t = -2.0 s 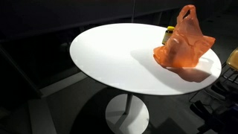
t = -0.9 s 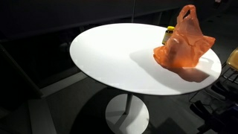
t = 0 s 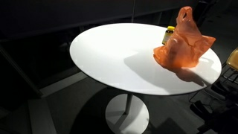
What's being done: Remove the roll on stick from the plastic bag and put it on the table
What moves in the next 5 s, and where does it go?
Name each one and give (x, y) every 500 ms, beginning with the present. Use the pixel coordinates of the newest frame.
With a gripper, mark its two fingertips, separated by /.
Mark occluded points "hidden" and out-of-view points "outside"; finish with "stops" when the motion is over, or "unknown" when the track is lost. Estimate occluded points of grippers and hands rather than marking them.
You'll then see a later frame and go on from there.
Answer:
orange plastic bag: (183, 44) (182, 46) (181, 47) stops
black robot gripper: (192, 23)/(197, 27) (184, 29)/(190, 32) (176, 35)/(183, 37) (171, 38)/(179, 40) (168, 41)/(177, 42) (171, 44)/(179, 44) (171, 46)/(179, 45) (172, 44)/(180, 44) (173, 42)/(180, 42) (173, 42)/(180, 42) (176, 41)/(179, 41)

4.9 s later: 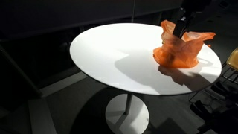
white roll-on stick: hidden (178, 46) (192, 29) (203, 20) (216, 14) (214, 20) (202, 31) (194, 37) (190, 39) (188, 39) (188, 39)
black robot gripper: (175, 42)/(178, 43) (179, 36)/(182, 37) (192, 20)/(195, 22) (204, 9)/(208, 11) (218, 3)/(222, 4) (216, 11)/(219, 12) (203, 21)/(207, 22) (196, 28)/(200, 29) (191, 28)/(197, 29) (190, 23)/(198, 25) outside

